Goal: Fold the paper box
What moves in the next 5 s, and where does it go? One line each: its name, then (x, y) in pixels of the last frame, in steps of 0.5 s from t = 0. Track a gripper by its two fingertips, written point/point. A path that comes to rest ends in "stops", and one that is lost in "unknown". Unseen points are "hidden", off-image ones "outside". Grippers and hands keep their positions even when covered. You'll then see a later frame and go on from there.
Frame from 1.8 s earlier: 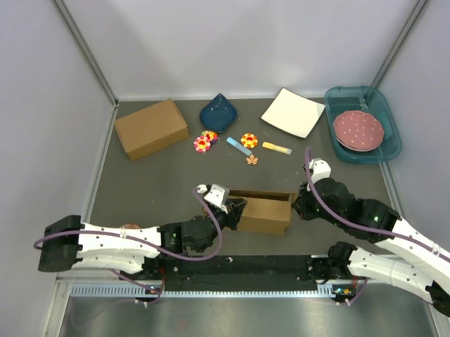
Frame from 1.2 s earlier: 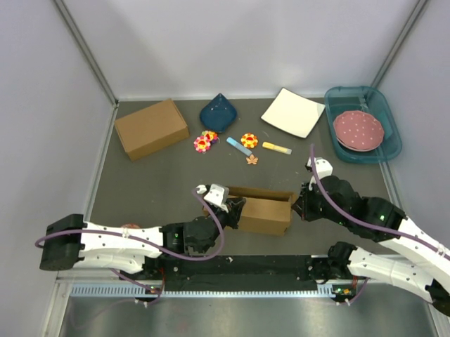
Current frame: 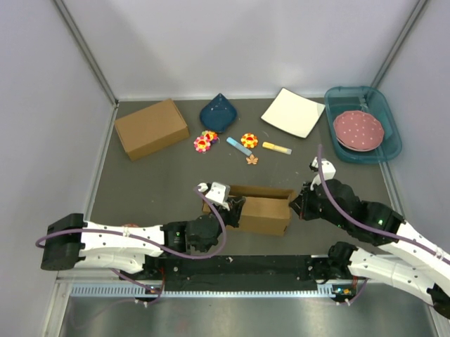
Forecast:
robot's left gripper: (242, 198)/(244, 199) (243, 198)/(244, 199) (242, 198)/(244, 198) (242, 198)/(244, 198) (242, 199)/(244, 200) (231, 199)/(236, 202) (203, 190)/(209, 193) (190, 189)/(201, 192) (190, 190)/(201, 194) (195, 189)/(202, 192) (202, 191)/(202, 191)

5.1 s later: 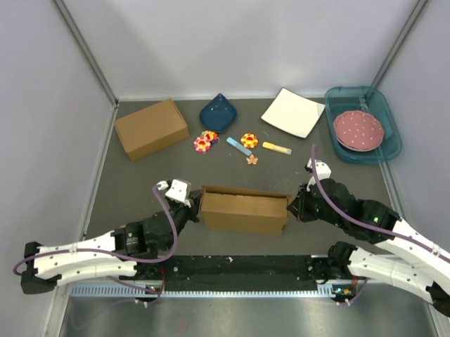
robot's left gripper: (202, 191)/(202, 191) (204, 191)/(204, 191) (207, 193)/(207, 193) (208, 194)/(208, 194) (209, 194)/(209, 194) (209, 195)/(209, 195) (206, 196)/(210, 197) (199, 196)/(205, 198) (201, 193)/(208, 196) (205, 190)/(207, 190) (208, 190)/(208, 190)
robot's right gripper: (288, 207)/(288, 207) (288, 207)/(289, 207) (292, 207)/(294, 207) (296, 200)/(300, 200) (296, 200)/(296, 200) (294, 203)/(294, 203) stops

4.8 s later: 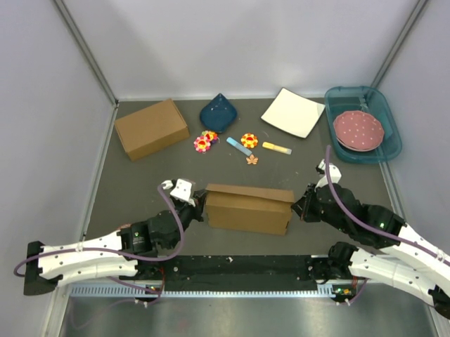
robot's left gripper: (207, 190)/(207, 190) (210, 191)/(210, 191) (211, 191)/(211, 191) (211, 192)/(211, 192) (196, 196)/(204, 198) (194, 178)/(198, 179) (216, 185)/(216, 185) (218, 186)/(218, 186) (215, 187)/(215, 187) (196, 180)/(211, 181) (209, 187)/(220, 189)
robot's right gripper: (292, 206)/(292, 206) (294, 206)/(294, 206) (304, 191)/(304, 191) (291, 198)/(291, 198) (287, 202)/(287, 202) (287, 203)/(287, 203) (287, 203)/(287, 203) (292, 196)/(292, 196) (288, 202)/(288, 202) (288, 192)/(310, 193) (278, 206)/(295, 205)

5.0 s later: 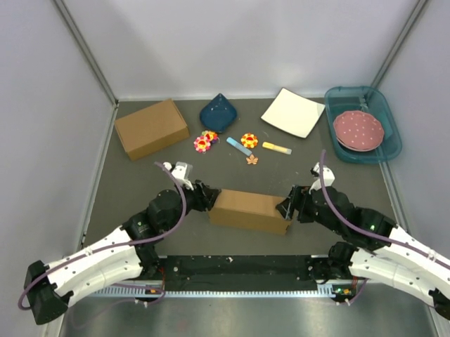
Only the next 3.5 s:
brown cardboard box: (251, 212) (250, 220) (250, 238) (250, 256) (253, 256) (249, 239) (244, 198) (243, 190)
robot's left gripper: (209, 187)/(220, 189) (209, 197)/(211, 198) (201, 205)/(210, 212) (201, 225)/(217, 228) (214, 235)/(220, 236) (212, 217)/(217, 218) (208, 178)/(214, 177) (200, 160)/(216, 157)
robot's right gripper: (278, 206)/(294, 205) (282, 213)/(291, 212) (280, 224)/(296, 220) (273, 232)/(295, 233) (277, 242)/(289, 243) (274, 225)/(285, 226) (269, 181)/(278, 183) (268, 169)/(288, 172)

